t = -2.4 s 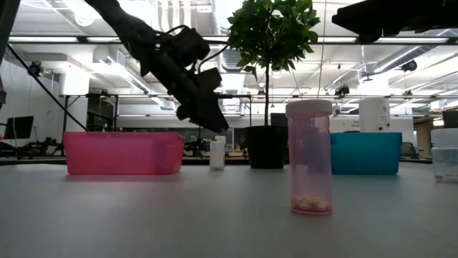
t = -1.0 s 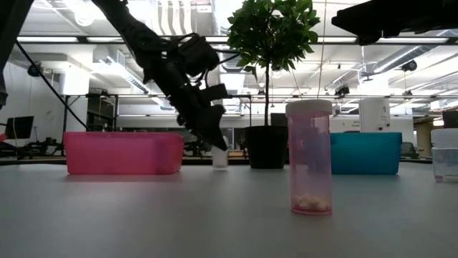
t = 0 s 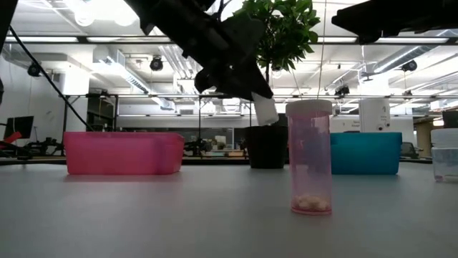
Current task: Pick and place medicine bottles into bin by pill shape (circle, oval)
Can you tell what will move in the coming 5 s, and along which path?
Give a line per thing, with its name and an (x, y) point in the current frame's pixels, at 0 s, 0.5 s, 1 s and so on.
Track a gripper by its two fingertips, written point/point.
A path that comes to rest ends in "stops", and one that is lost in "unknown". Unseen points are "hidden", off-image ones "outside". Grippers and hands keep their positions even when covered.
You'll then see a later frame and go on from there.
small white medicine bottle: (264, 107) (277, 134) (269, 149) (270, 152) (266, 155) (266, 156) (266, 156) (266, 156) (265, 156) (263, 156) (260, 156)
robot's left gripper: (258, 98)/(265, 95) (273, 124)/(280, 124) (261, 138)/(268, 139) (265, 138)/(272, 139) (262, 142)/(269, 143) (259, 130)/(269, 131) (245, 68)/(248, 65) (225, 34)/(223, 33) (210, 39)/(207, 40) (205, 40)/(203, 41) (203, 39)/(201, 40)
robot's right gripper: (337, 13)/(333, 17) (337, 14)/(333, 18) (337, 14)/(333, 18) (337, 14)/(333, 18) (337, 14)/(333, 18) (337, 14)/(333, 18) (328, 14)/(325, 20) (322, 50)/(320, 54) (315, 77)/(313, 80) (286, 105)/(285, 107) (263, 142)/(261, 140)

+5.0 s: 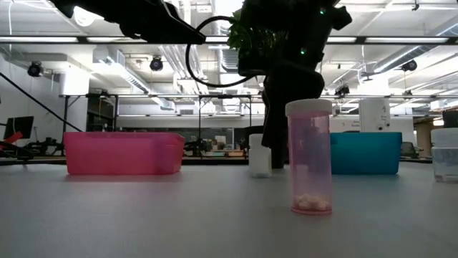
small white medicine bottle: (260, 156) (260, 156) (270, 138) (285, 110) (329, 102) (350, 118) hidden hidden hidden hidden hidden
robot's right gripper: (263, 142)/(261, 140) (255, 141)/(255, 139) (254, 140)/(254, 139) (273, 99)/(273, 102) (328, 84)/(329, 85) (349, 104)/(352, 104) (345, 124)/(349, 123) (342, 140)/(347, 138) (338, 132)/(345, 130) (332, 100)/(340, 101) (323, 69)/(328, 76)

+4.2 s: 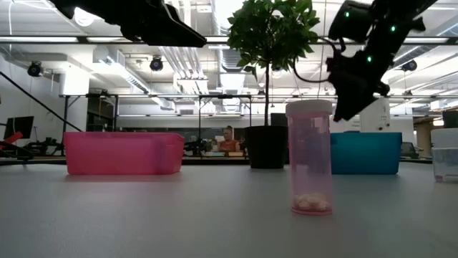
robot's left gripper: (203, 41)/(201, 43) (203, 41)/(201, 42) (203, 40)/(201, 35) (204, 19)/outside outside (272, 1)/outside (295, 16)/outside (292, 20)/outside (299, 28)/(313, 0) (304, 89)/(331, 73) (298, 106)/(328, 86)
robot's right gripper: (335, 119)/(342, 118) (332, 88)/(341, 91) (311, 57)/(312, 64) (327, 8)/(318, 18) outside outside outside outside/(341, 8) (352, 13)/(341, 22) (349, 16)/(340, 24) (346, 20)/(338, 28)

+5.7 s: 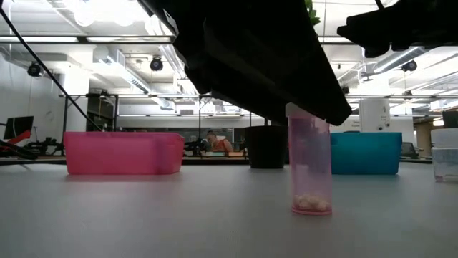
tall pink pill bottle: (310, 157) (308, 157) (300, 147) (249, 54) (200, 54) (157, 75) (138, 120) (140, 140) hidden hidden hidden
robot's left gripper: (300, 117)/(327, 105) (301, 111)/(318, 104) (295, 104)/(306, 99) (251, 34)/(255, 29) (198, 17)/(200, 13) (152, 65)/(155, 64) (139, 108)/(142, 109) (140, 131)/(144, 133) (143, 138)/(147, 139) stops
robot's right gripper: (346, 20)/(338, 27) (346, 20)/(338, 27) (346, 20)/(338, 28) (346, 21)/(338, 29) (344, 30)/(337, 37) (341, 40)/(335, 47) (339, 43)/(334, 51) stops

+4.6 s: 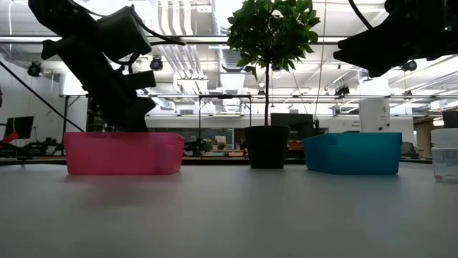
clear bottle with white cap: (447, 156) (447, 156) (447, 156) (447, 156) (447, 156) (447, 156) (447, 155) (447, 155) (438, 135) (406, 98) (374, 93)
robot's left gripper: (143, 138)/(148, 140) (145, 133)/(150, 136) (147, 114)/(152, 114) (172, 55)/(176, 52) (179, 28)/(183, 29) (177, 28)/(180, 30) stops
robot's right gripper: (338, 44)/(334, 52) (338, 44)/(334, 53) (338, 43)/(334, 52) (337, 26)/(332, 43) (387, 29)/(394, 54) outside (457, 131)/outside (449, 146)/outside (444, 135)/(454, 137) (406, 77)/(414, 80) (368, 86)/(373, 87)

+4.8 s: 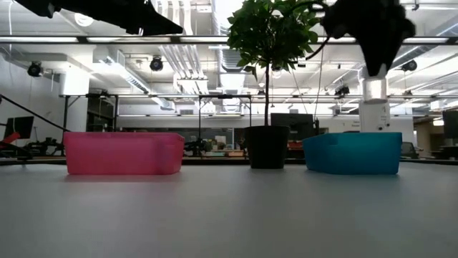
clear bottle with white cap: (374, 84) (373, 107) (371, 130) hidden hidden hidden hidden hidden hidden hidden hidden
robot's right gripper: (374, 76)/(380, 78) (360, 94)/(363, 95) (364, 119)/(365, 118) (369, 138)/(370, 137) (366, 141)/(368, 140) (358, 125)/(361, 125) (350, 95)/(356, 99) (405, 61)/(415, 73) outside outside outside

